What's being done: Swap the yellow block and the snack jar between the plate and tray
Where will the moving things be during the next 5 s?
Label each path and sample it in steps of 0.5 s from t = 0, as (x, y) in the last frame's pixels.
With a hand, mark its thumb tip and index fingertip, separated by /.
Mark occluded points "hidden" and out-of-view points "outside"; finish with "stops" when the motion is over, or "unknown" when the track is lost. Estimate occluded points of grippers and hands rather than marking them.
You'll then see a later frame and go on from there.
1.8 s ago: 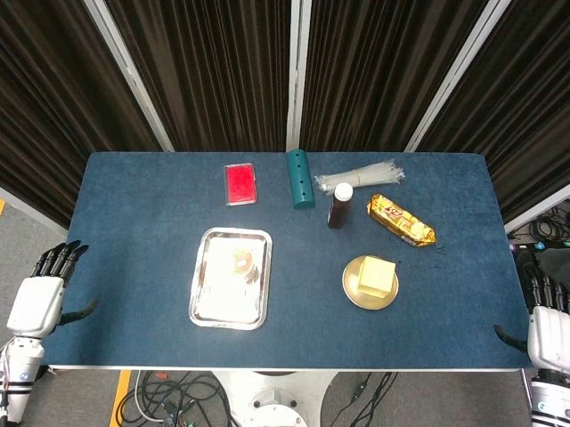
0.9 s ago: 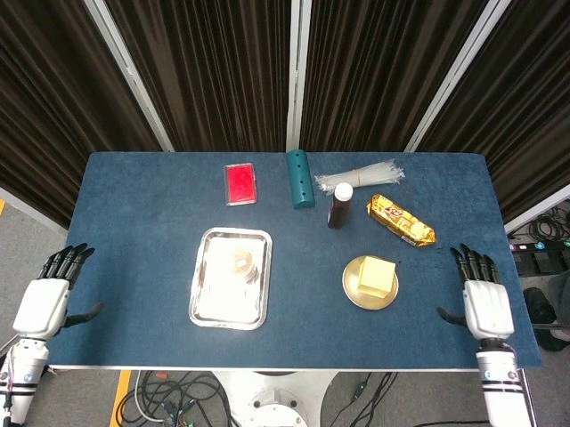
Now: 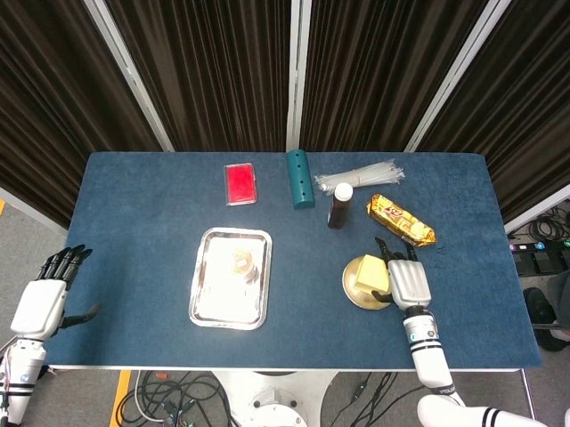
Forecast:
yellow block: (373, 275) (347, 266) (305, 283) (299, 289) stops
clear round snack jar: (240, 266) (240, 266) (240, 266) (240, 266) (240, 266) (240, 266) (240, 266) (240, 266) (245, 261) (277, 252) (303, 245)
left robot hand: (100, 304)/(93, 250) (97, 305)/(89, 250) (95, 305)/(85, 251) (95, 304)/(84, 251) (120, 296)/(116, 241) (180, 289)/(186, 235) (222, 287)/(236, 236) (234, 286)/(252, 240) (244, 278)/(261, 241) (277, 268)/(294, 237) (301, 263)/(322, 231)
right robot hand: (372, 292)/(375, 238) (349, 284)/(348, 227) (311, 301)/(294, 246) (306, 308)/(287, 254) (336, 294)/(326, 235) (410, 279)/(427, 216) (454, 276)/(488, 213) (463, 276)/(500, 215) (467, 276)/(506, 215) (479, 276)/(520, 220) (485, 276)/(529, 222)

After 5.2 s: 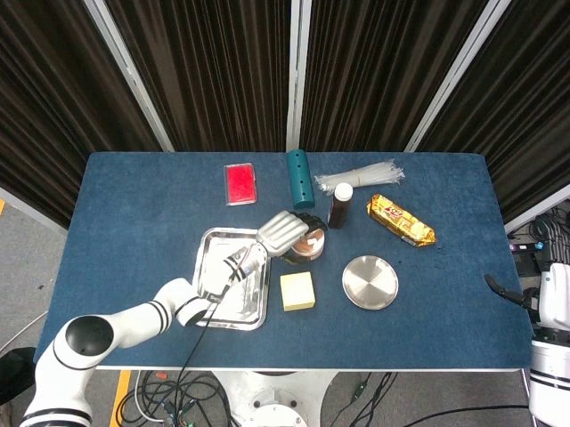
yellow block: (297, 291) (297, 291) (297, 291) (297, 291) (297, 291) (297, 291) (298, 293) (255, 281) (239, 273) stops
left robot hand: (305, 261)/(327, 229) (293, 261)/(319, 226) (285, 266)/(313, 223) (273, 308)/(303, 258) (282, 318)/(312, 269) (293, 317)/(319, 269) (302, 310)/(321, 281) (262, 297)/(276, 267) (244, 288)/(256, 248) (202, 288)/(210, 236) (138, 286)/(135, 230)
right robot hand: (485, 276)/(529, 222) (485, 274)/(531, 220) (482, 273)/(532, 215) (476, 272)/(525, 213) (475, 273)/(521, 214) (478, 277)/(524, 217) (479, 278)/(525, 218) (475, 276)/(519, 216) (464, 274)/(504, 214) (424, 275)/(444, 214) (361, 276)/(350, 214)

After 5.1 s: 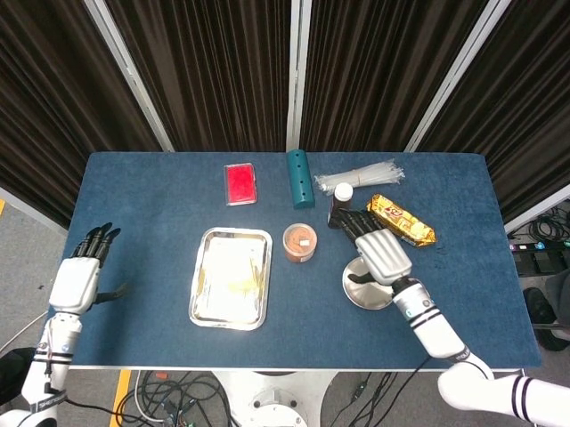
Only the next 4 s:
clear round snack jar: (299, 243) (299, 243) (299, 243) (301, 244) (340, 260) (376, 279) stops
left robot hand: (126, 286)/(120, 229) (110, 289)/(99, 232) (107, 290)/(92, 235) (107, 291)/(93, 235) (115, 291)/(103, 234) (118, 291)/(108, 234) (114, 290)/(102, 234) (103, 291)/(87, 234) (98, 302)/(83, 245)
right robot hand: (348, 277)/(331, 214) (322, 269)/(299, 217) (304, 268)/(282, 221) (303, 262)/(286, 225) (341, 278)/(327, 239) (374, 298)/(364, 260) (371, 300)/(360, 254) (389, 297)/(382, 240) (449, 316)/(465, 257)

